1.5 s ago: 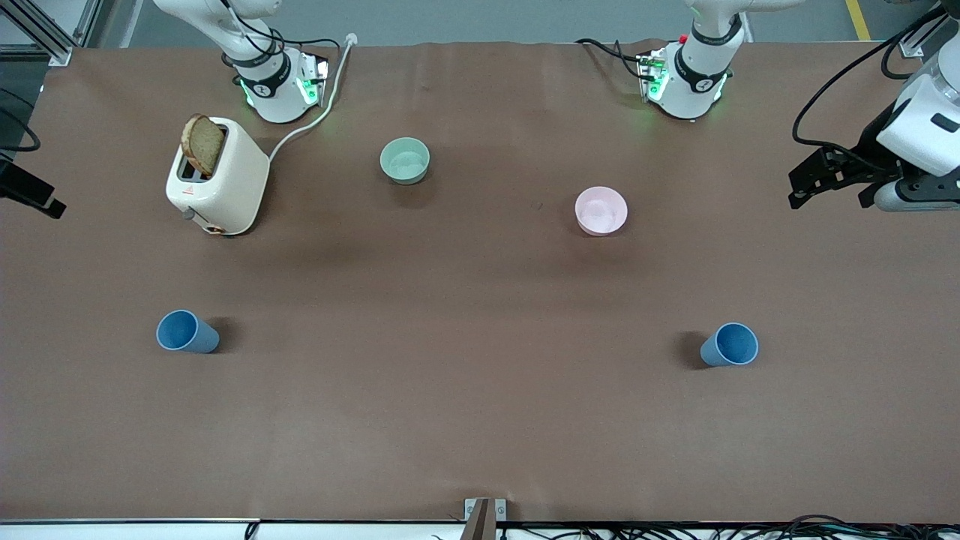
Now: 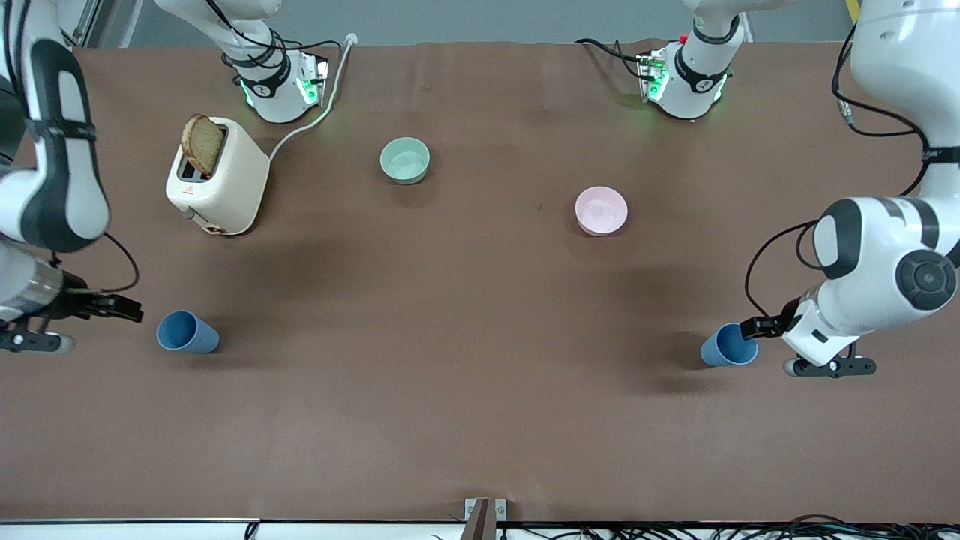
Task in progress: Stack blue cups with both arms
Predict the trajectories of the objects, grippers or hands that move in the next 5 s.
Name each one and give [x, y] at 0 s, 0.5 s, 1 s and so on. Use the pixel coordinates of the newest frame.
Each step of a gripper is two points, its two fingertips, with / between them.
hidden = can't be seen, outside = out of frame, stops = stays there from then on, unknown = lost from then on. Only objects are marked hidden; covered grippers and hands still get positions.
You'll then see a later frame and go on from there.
blue cup: [186, 332] [186, 332] [187, 332] [178, 337] [159, 336] [244, 323] [379, 275] [452, 266] [477, 280] stops
blue cup: [729, 345] [727, 345] [693, 349] [543, 301] [487, 297] stops
robot's left gripper: [746, 335]/[785, 334] [739, 342]/[756, 342] [712, 351]/[714, 351] [560, 299]/[563, 299] [498, 291]/[499, 290] [486, 297]/[509, 292] [556, 318]/[607, 310] [698, 261]/[764, 257] [785, 184]/[856, 187] [794, 178]/[861, 181] [790, 174]/[858, 177]
robot's right gripper: [89, 314]/[136, 317] [129, 336]/[172, 338] [147, 340]/[173, 340] [158, 340]/[161, 340] [135, 338]/[138, 338] [222, 318]/[225, 319] [361, 267]/[364, 268] [449, 269]/[452, 271] [463, 275]/[466, 276] [460, 279]/[463, 280] [458, 281]/[460, 282]

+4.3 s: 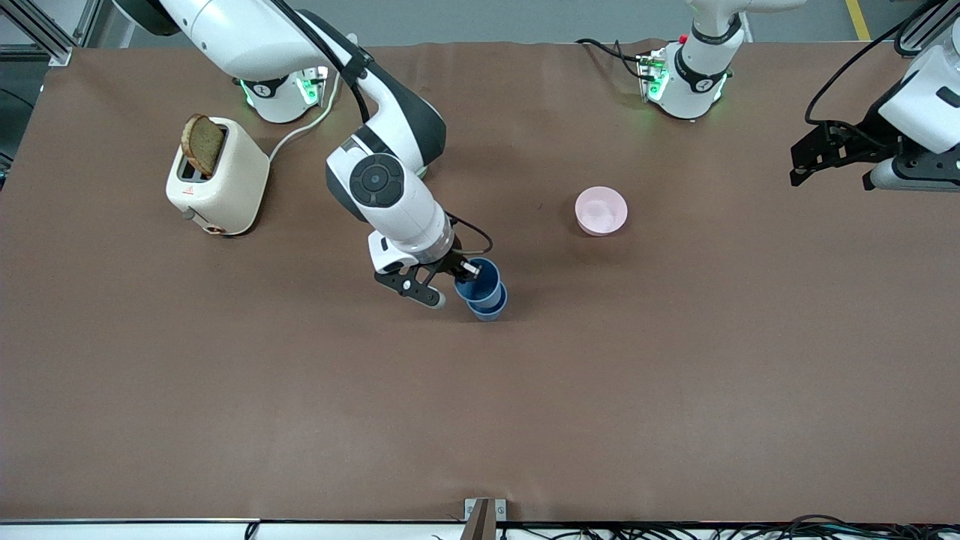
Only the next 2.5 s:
robot's right gripper: [462, 277]/[465, 278] [457, 281]/[460, 282] [458, 281]/[462, 282] [435, 284]/[468, 297] [226, 271]/[279, 290] [43, 238]/[104, 252]

